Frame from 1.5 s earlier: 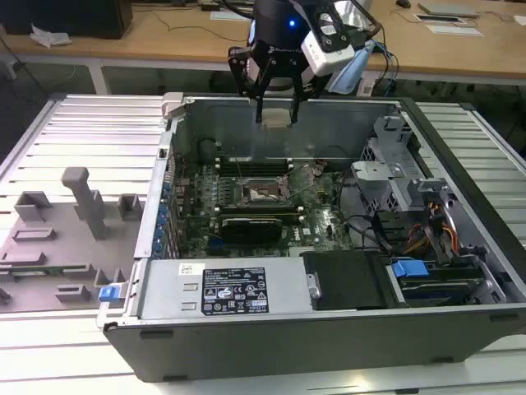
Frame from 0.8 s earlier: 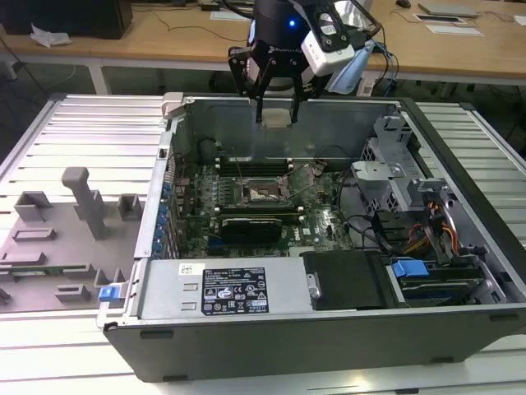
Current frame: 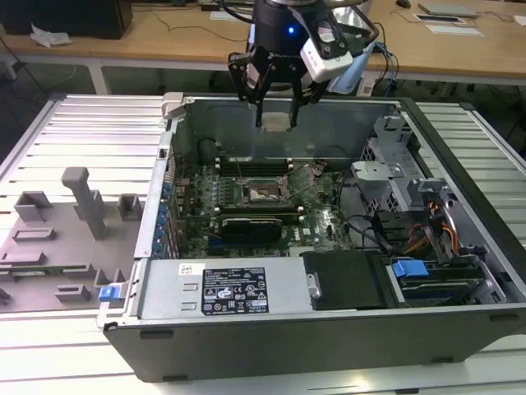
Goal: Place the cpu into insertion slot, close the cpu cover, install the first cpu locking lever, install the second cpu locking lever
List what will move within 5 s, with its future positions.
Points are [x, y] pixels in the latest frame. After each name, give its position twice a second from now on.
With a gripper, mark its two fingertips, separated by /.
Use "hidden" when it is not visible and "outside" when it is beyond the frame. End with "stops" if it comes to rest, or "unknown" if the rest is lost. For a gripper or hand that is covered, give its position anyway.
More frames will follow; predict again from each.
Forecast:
silver square CPU: [275, 123] [275, 129] [274, 136] [274, 143] [273, 149] [273, 155] [272, 161] [271, 167] [271, 169] stops
gripper: [290, 124]/[261, 123] [289, 130]/[261, 129] [288, 139]/[260, 138] [287, 145]/[260, 145] [287, 151]/[260, 150] [286, 157]/[260, 157] [285, 164]/[259, 163] [284, 168]/[259, 168] [283, 171]/[258, 171] stops

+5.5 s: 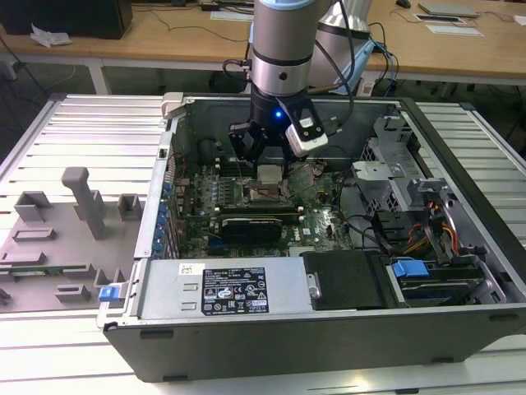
gripper: [282, 176]/[257, 175] [283, 177]/[258, 174] [284, 178]/[259, 174] [284, 179]/[260, 173] [284, 180]/[261, 173] [284, 182]/[262, 173] [284, 183]/[263, 173] [283, 184]/[264, 173] stops

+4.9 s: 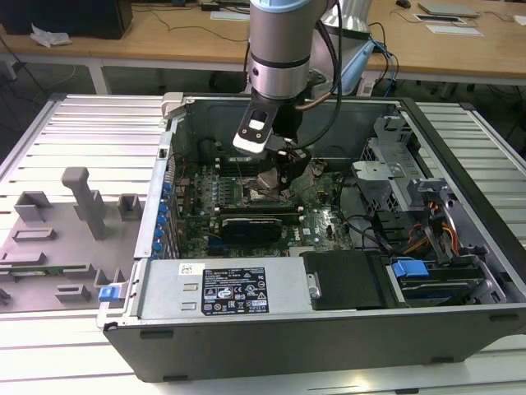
gripper: [282, 188]/[267, 173] [281, 189]/[268, 173] [280, 190]/[270, 174] [279, 191]/[271, 174] [278, 192]/[272, 175] [276, 193]/[273, 176] [276, 191]/[273, 174] [273, 190]/[270, 173] [271, 192]/[268, 175] stops

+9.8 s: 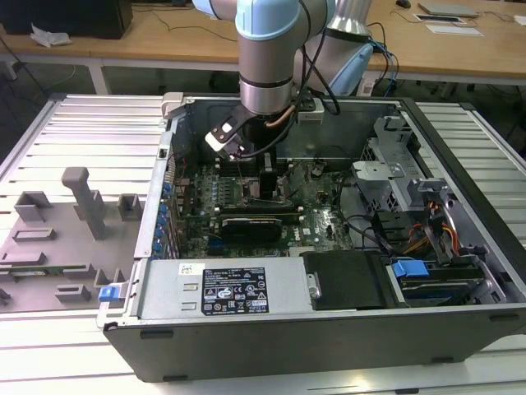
gripper: [266, 197]/[264, 178] [266, 197]/[264, 178] [265, 193]/[264, 183] [265, 188]/[265, 188] [265, 189]/[265, 189] [265, 189]/[265, 189] [265, 188]/[265, 188] [266, 183]/[266, 183] [267, 175]/[267, 175] [267, 166]/[267, 166] [268, 162]/[268, 162]

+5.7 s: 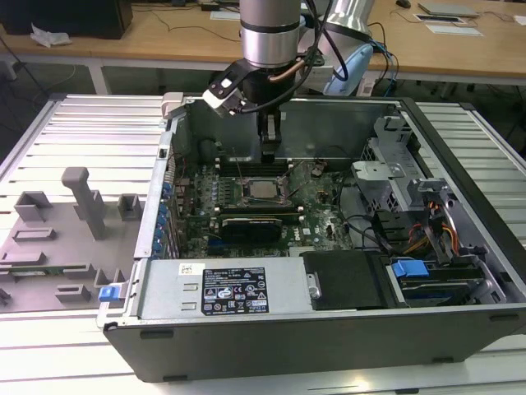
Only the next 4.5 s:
gripper: [268, 162]/[268, 162] [268, 162]/[268, 162] [269, 162]/[269, 162] [277, 162]/[277, 162] [287, 163]/[287, 162] [299, 163]/[299, 162] [306, 162]/[306, 162] [310, 163]/[310, 163] [313, 165]/[313, 165] [316, 167]/[316, 167]

